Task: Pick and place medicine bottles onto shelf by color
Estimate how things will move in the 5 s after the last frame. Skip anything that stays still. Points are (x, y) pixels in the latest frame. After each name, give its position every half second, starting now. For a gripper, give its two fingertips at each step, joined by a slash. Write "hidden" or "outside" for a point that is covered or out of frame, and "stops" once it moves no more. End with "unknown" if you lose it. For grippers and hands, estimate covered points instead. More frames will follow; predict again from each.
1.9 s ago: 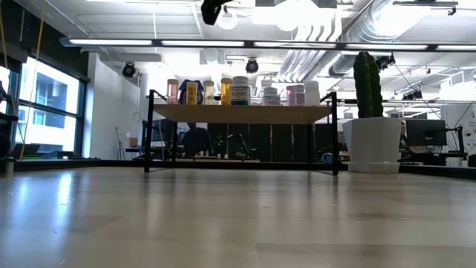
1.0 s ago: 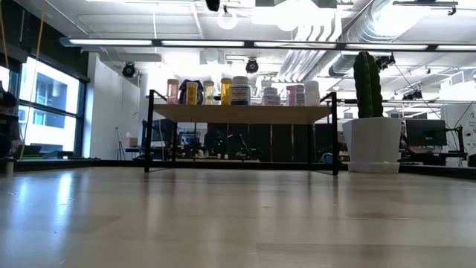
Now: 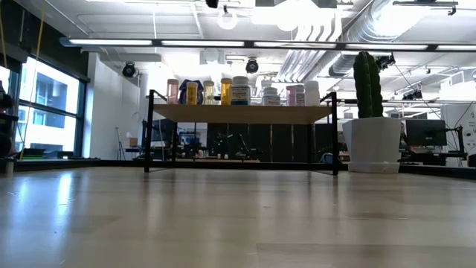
wide amber pill bottle: hidden hidden hidden hidden (266, 8) (270, 45) (267, 73) (268, 80) (269, 87) stops
robot's left gripper: outside outside outside (248, 2)/outside (233, 2)/outside outside outside stops
robot's right gripper: outside outside outside outside outside/(264, 2) (260, 31)/(266, 43) (256, 63)/(264, 71) (259, 82)/(266, 86) stops

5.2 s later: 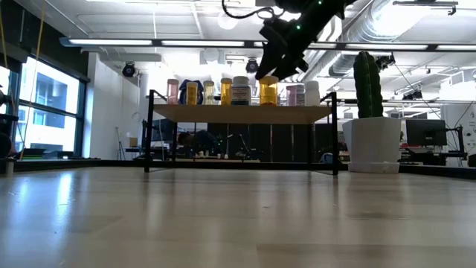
robot's left gripper: outside outside (156, 1)/outside (140, 38)/(130, 19) (134, 74)/(125, 53) (136, 79)/(126, 56) stops
robot's right gripper: (257, 80)/(267, 85) (248, 44)/(260, 56) outside outside outside outside outside/(344, 13) (358, 31)/(352, 58) (362, 51)/(357, 73) (367, 50)/(362, 71) (367, 51)/(362, 72)

